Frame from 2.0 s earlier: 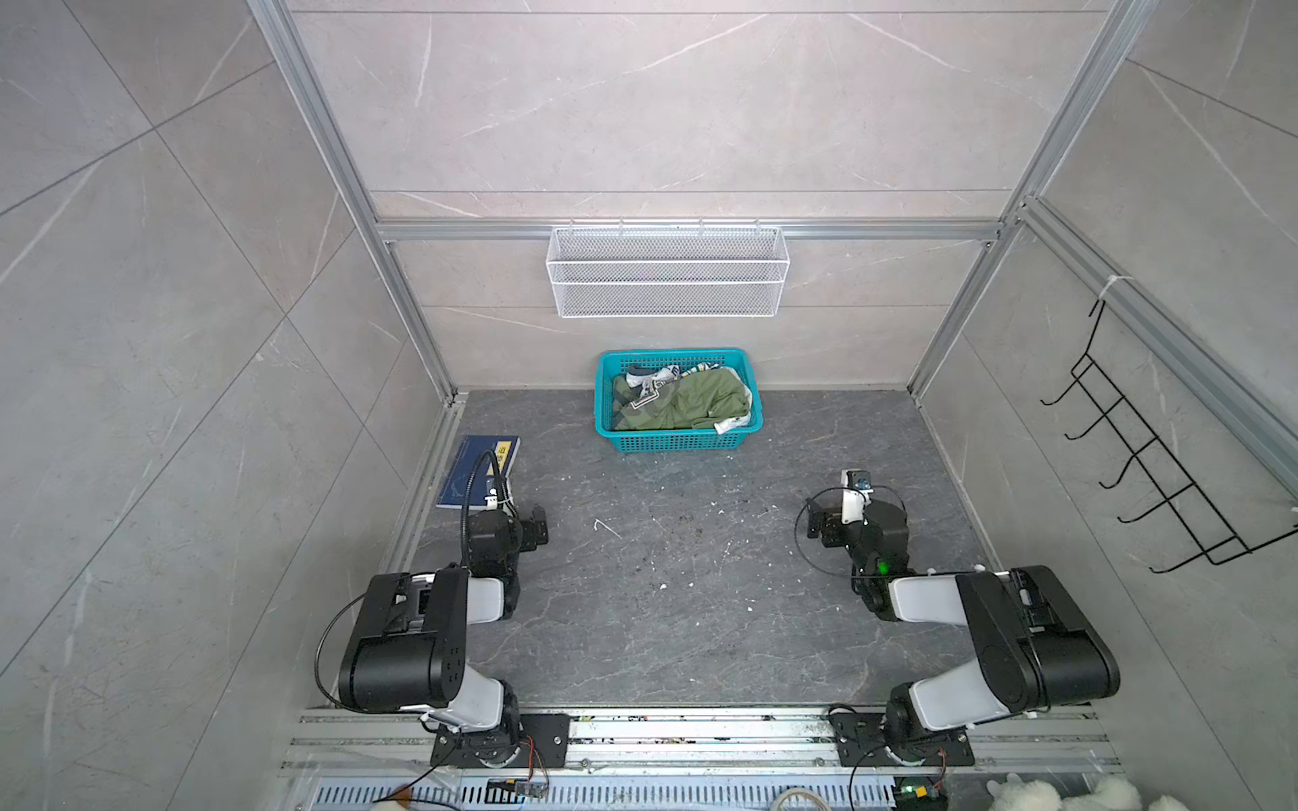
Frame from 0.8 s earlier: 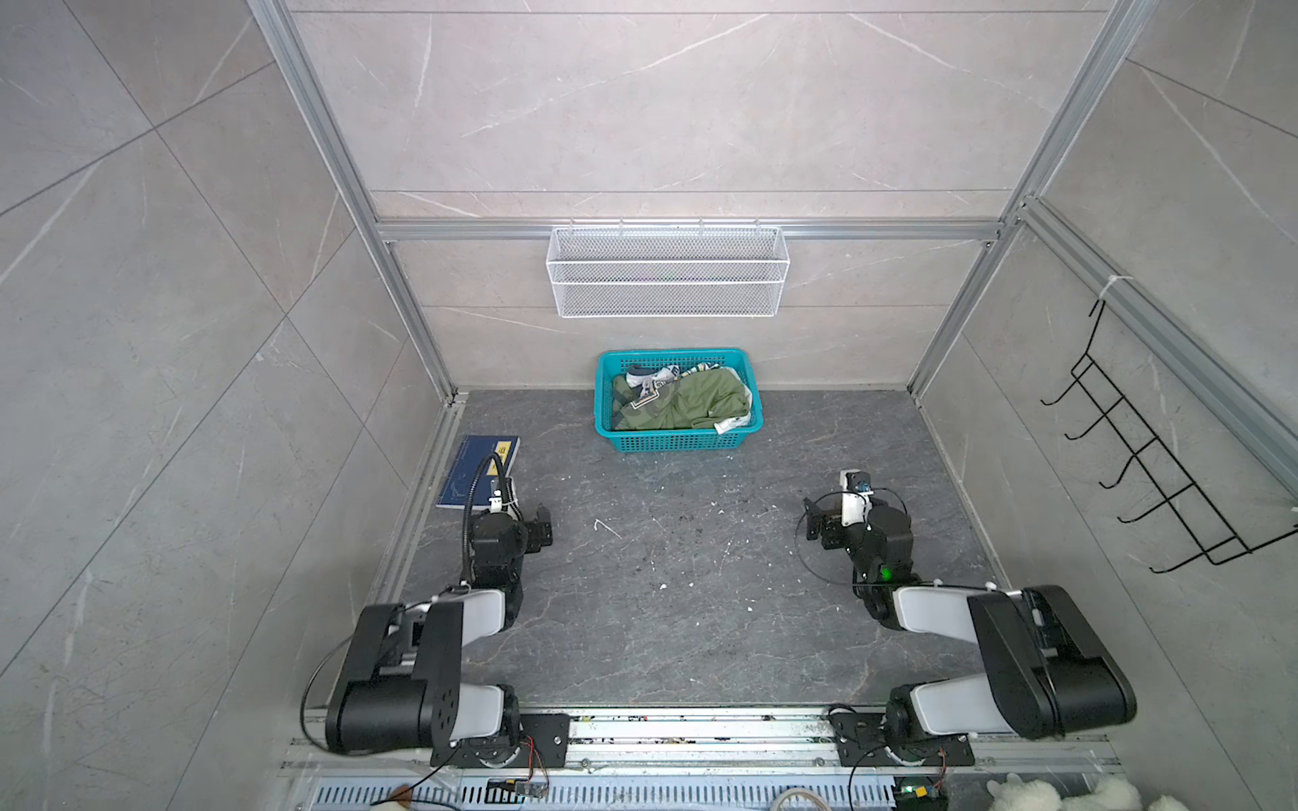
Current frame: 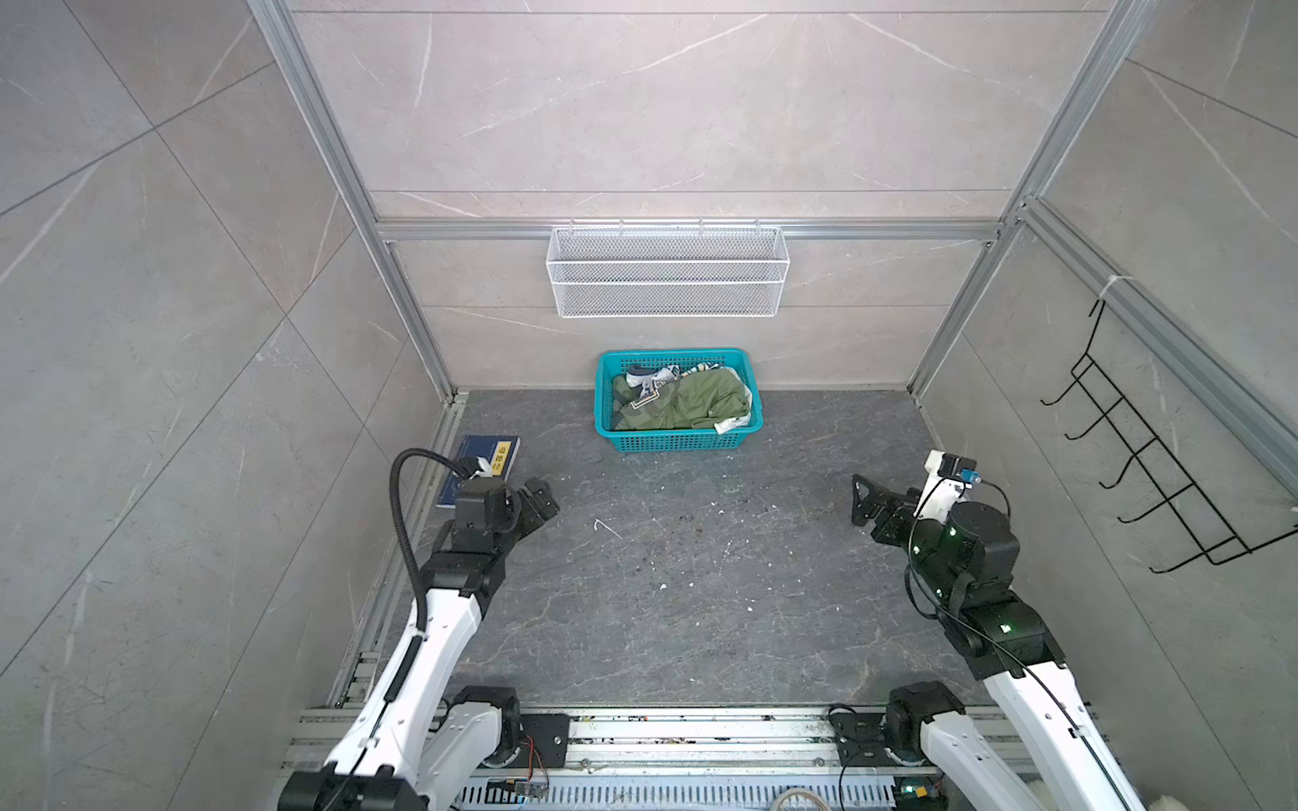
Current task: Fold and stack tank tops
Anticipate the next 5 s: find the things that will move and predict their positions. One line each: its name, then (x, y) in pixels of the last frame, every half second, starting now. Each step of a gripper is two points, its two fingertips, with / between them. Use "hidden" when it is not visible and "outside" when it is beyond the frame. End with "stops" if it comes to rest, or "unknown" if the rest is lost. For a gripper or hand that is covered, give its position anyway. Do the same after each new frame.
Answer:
green tank top: (684, 399) (684, 399) (684, 399) (684, 399) (685, 396) (692, 385) (699, 373) (789, 410) (732, 519) (695, 542) (692, 543)
robot's left gripper: (506, 514)/(549, 487) (601, 443)/(642, 432) (625, 406)/(657, 403) (630, 412)/(656, 409) (648, 405)/(651, 405) (672, 357)/(673, 357) (696, 322)/(698, 322) (783, 306)/(785, 307) (649, 474)/(650, 474) (572, 556)/(587, 551) (557, 578)/(595, 565)
robot's right gripper: (854, 478)/(905, 490) (835, 501)/(879, 511) (822, 522)/(862, 529) (819, 526)/(859, 532) (818, 528)/(858, 534) (821, 534)/(861, 540) (823, 535)/(865, 542) (825, 531)/(867, 537) (816, 538)/(856, 544) (778, 566)/(815, 577) (745, 605)/(776, 609)

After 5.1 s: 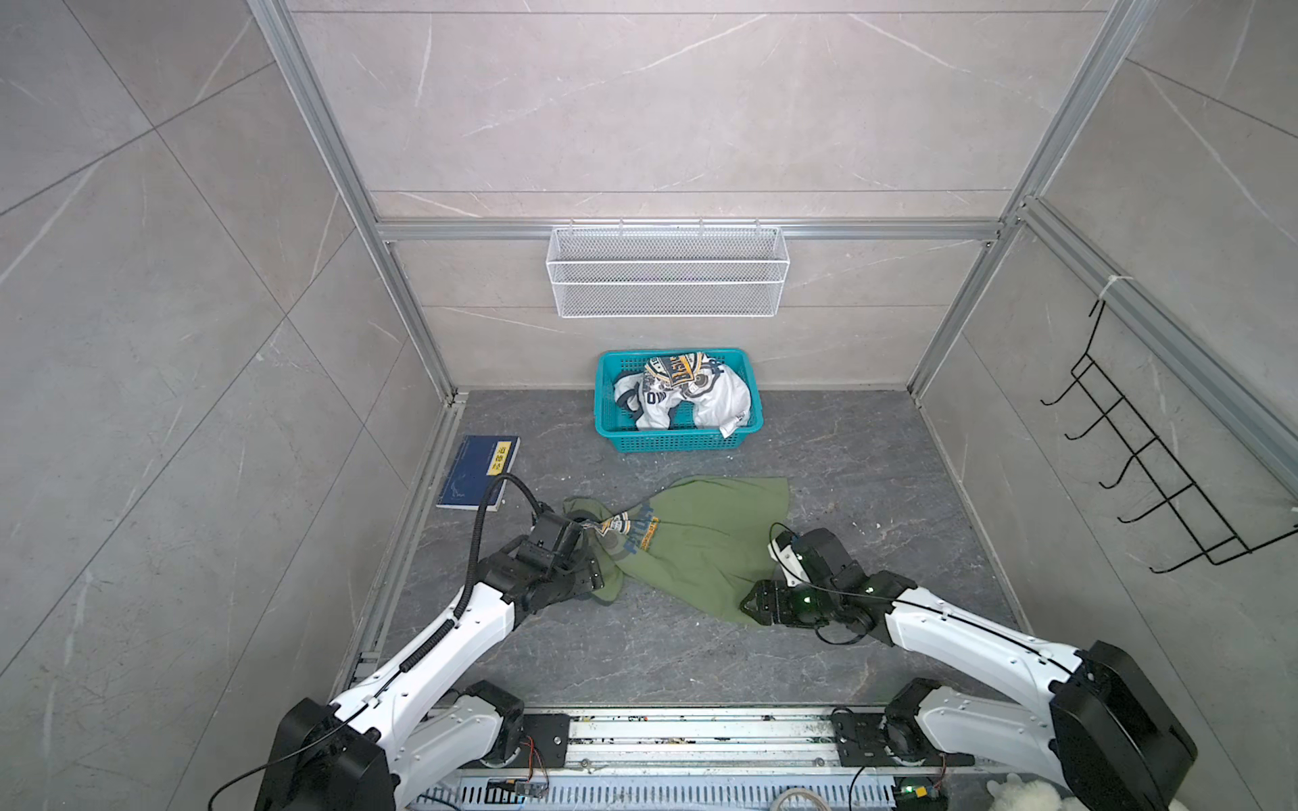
green tank top: (692, 543) (690, 543) (680, 542) (657, 551) (657, 577) (657, 577) (657, 576) (657, 576) (659, 573) (662, 567) (665, 562)
robot's left gripper: (558, 584)/(597, 571) (593, 590)/(605, 585) (578, 551)/(578, 551) (533, 504)/(533, 504) (577, 527)/(577, 527) (582, 496)/(583, 496) (583, 495)/(584, 495) (585, 499)/(585, 499) (585, 497)/(586, 497) (588, 482)/(603, 480) (567, 496)/(602, 489)
robot's right gripper: (742, 607)/(772, 610) (737, 611)/(752, 612) (774, 558)/(774, 558) (820, 516)/(820, 516) (763, 530)/(763, 530) (759, 504)/(789, 504) (745, 572)/(773, 571) (744, 551)/(767, 553) (754, 528)/(757, 528) (748, 490)/(766, 495) (763, 497)/(789, 502)

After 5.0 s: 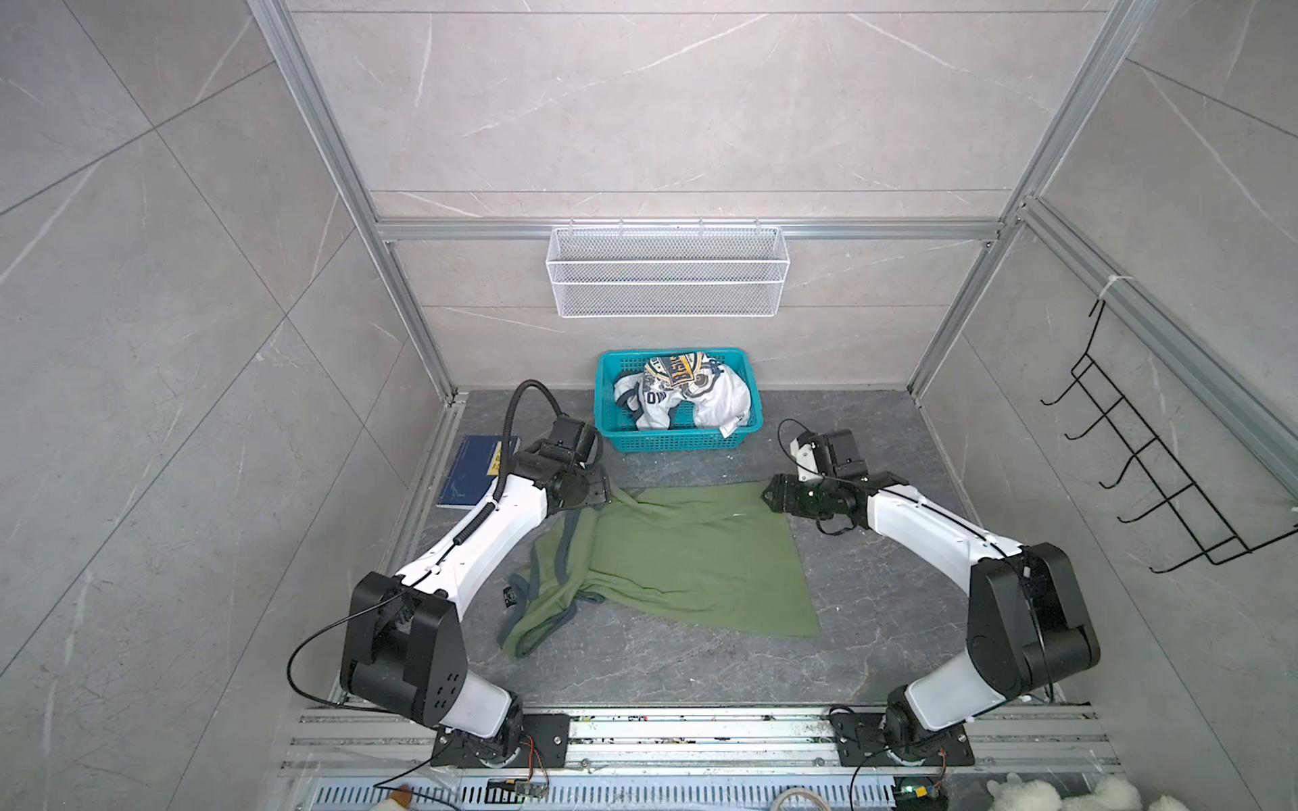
robot's left gripper: (567, 496)/(602, 489) (587, 515)/(609, 508) (595, 487)/(605, 483) (592, 486)/(606, 480) (598, 486)/(602, 485) (599, 484)/(602, 483) (595, 489)/(598, 488) (595, 489)/(597, 489) (595, 489)/(598, 489) (591, 493)/(593, 492) (585, 491)/(587, 490)
robot's right gripper: (763, 497)/(789, 502) (752, 518)/(772, 524) (738, 483)/(752, 488) (739, 477)/(758, 482) (750, 512)/(766, 516) (736, 502)/(751, 504) (738, 496)/(757, 498) (749, 503)/(767, 505) (753, 503)/(762, 504) (760, 498)/(760, 498) (763, 497)/(770, 497)

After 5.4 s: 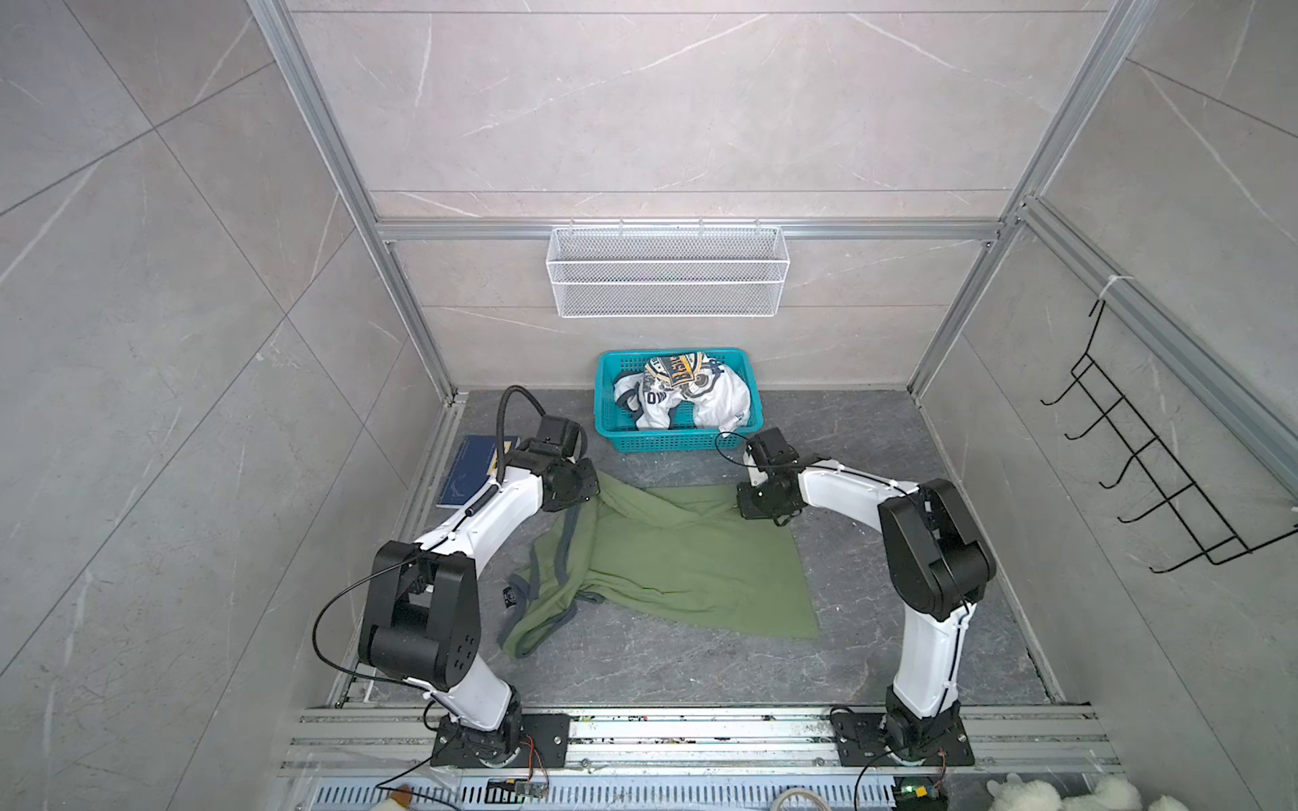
green tank top: (665, 560) (665, 560) (665, 560) (665, 560) (667, 559) (680, 555) (705, 561) (694, 592) stops
robot's left gripper: (583, 490)/(585, 490) (582, 490)/(585, 490) (582, 491)/(584, 490) (580, 493)/(582, 492) (564, 488)/(566, 487) (545, 497)/(547, 497) (499, 473)/(501, 474) (582, 485)/(584, 484) (596, 467)/(600, 465) (569, 474)/(602, 464) (616, 535)/(646, 529)
robot's right gripper: (743, 509)/(751, 508) (727, 481)/(744, 480) (737, 500)/(756, 499) (746, 500)/(751, 500) (778, 485)/(779, 485) (865, 466)/(865, 466) (933, 439)/(933, 438) (770, 456)/(771, 456) (772, 459)/(773, 459) (764, 466)/(796, 468) (740, 535)/(767, 539)

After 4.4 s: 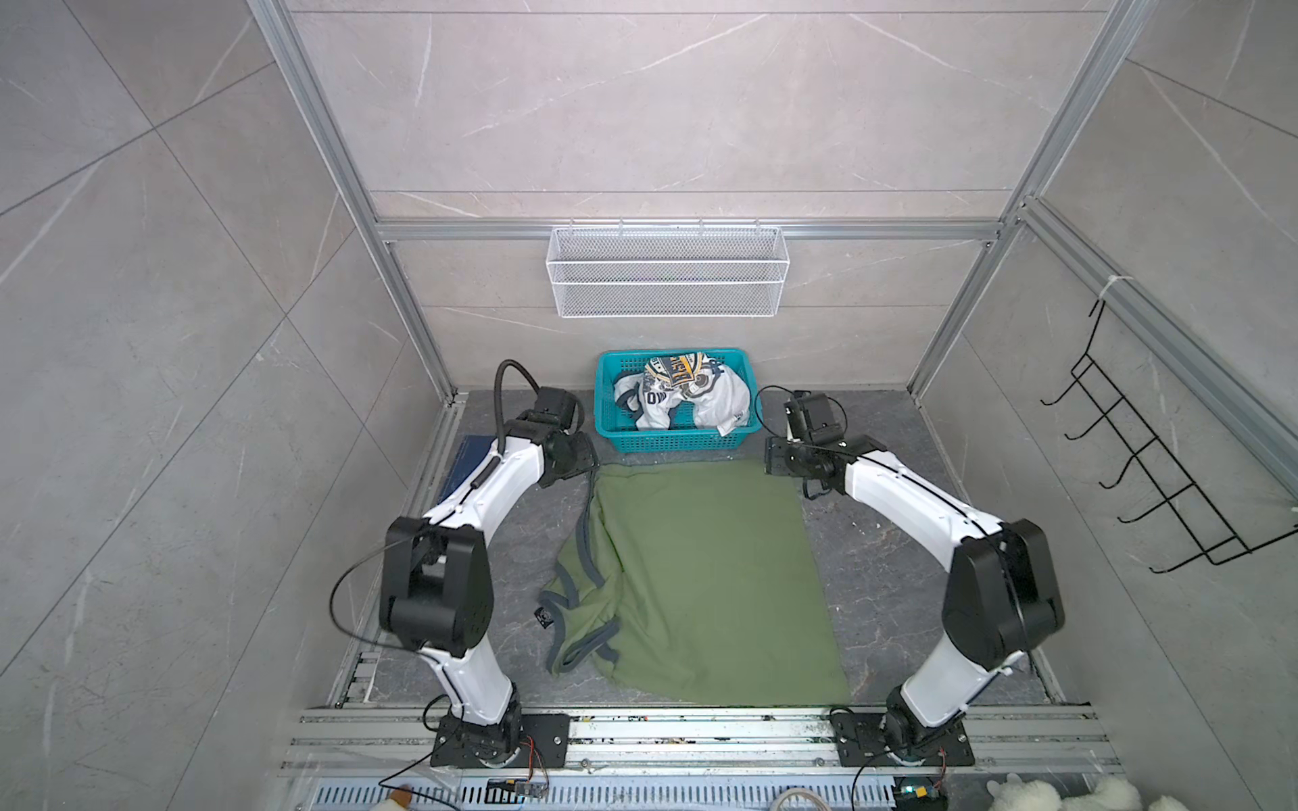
green tank top: (698, 590) (698, 590) (709, 581) (740, 574) (740, 574) (740, 574) (740, 574) (734, 572) (713, 569) stops
robot's left gripper: (563, 472)/(594, 460) (614, 528)/(645, 522) (648, 548)/(677, 544) (705, 550)/(735, 548) (597, 548)/(629, 541) (606, 592)/(633, 587) (613, 589)/(621, 588) (568, 541)/(568, 541) (531, 484)/(532, 484) (527, 501)/(555, 488) (567, 572)/(595, 559)
robot's right gripper: (767, 455)/(799, 456) (740, 535)/(767, 539) (764, 520)/(788, 529) (824, 517)/(849, 532) (784, 522)/(813, 529) (782, 539)/(811, 545) (784, 545)/(812, 551) stops

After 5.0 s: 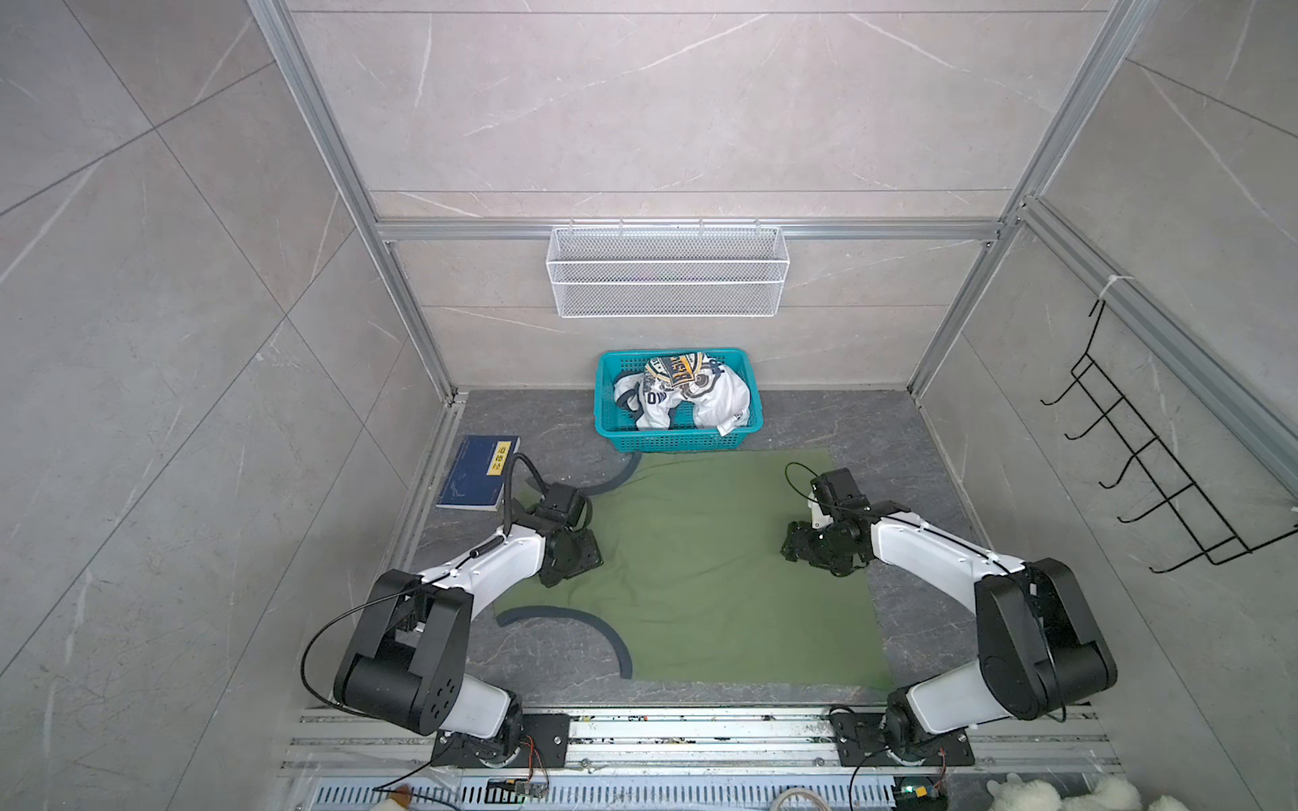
robot's left gripper: (567, 572)/(595, 559) (553, 605)/(582, 588) (543, 592)/(572, 572) (600, 490)/(622, 479) (621, 471)/(639, 464) (623, 459)/(638, 454) (632, 459)/(635, 458) stops
robot's right gripper: (783, 552)/(814, 560) (796, 558)/(841, 576) (804, 547)/(851, 565) (813, 482)/(849, 504) (806, 468)/(832, 487) (804, 466)/(829, 485) (805, 466)/(829, 485) (809, 448)/(832, 466) (808, 448)/(828, 463) (810, 445)/(825, 455) (816, 455)/(816, 455)

